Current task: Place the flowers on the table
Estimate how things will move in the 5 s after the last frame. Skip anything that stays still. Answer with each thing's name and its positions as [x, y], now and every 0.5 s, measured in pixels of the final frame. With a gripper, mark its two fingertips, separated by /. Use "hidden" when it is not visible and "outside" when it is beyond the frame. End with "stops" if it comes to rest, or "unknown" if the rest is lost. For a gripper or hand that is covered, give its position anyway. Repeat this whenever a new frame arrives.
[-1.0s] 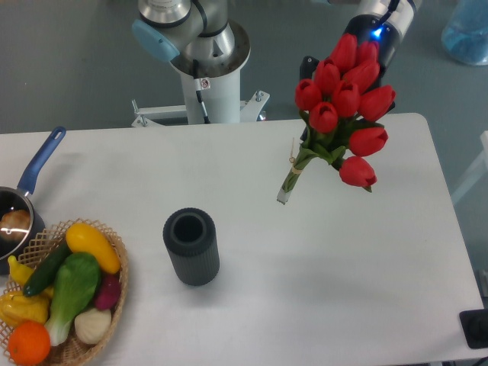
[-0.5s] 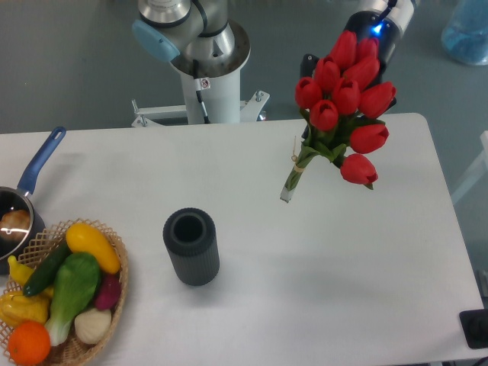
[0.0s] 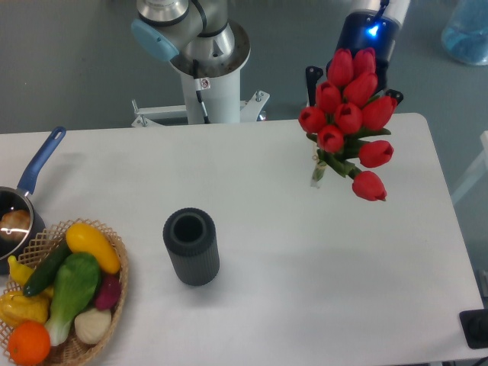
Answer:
red tulip bouquet: [348, 124] [341, 165] [309, 210] [301, 228] [296, 239] [291, 244] [286, 248] [281, 253] [278, 255] [275, 257] [273, 259]
gripper: [343, 155]/[318, 147] [354, 172]/[330, 170] [328, 202]/[307, 198] [310, 216]/[290, 214] [305, 223]/[286, 222] [300, 225]/[282, 225] [291, 230]/[273, 230] [287, 232]/[270, 234] [280, 236]/[263, 238] [278, 237]/[261, 239] [279, 238]/[260, 240]

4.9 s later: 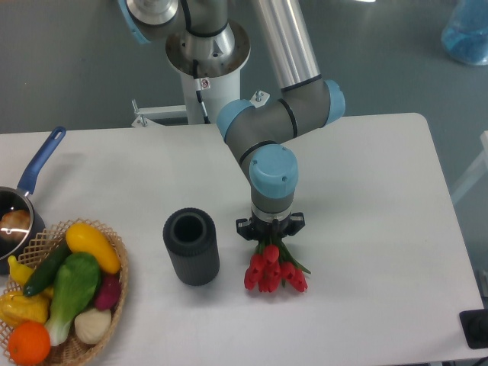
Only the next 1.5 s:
gripper: [279, 238]/[260, 240] [292, 237]/[253, 241] [313, 221]/[269, 225] [330, 202]/[283, 198]

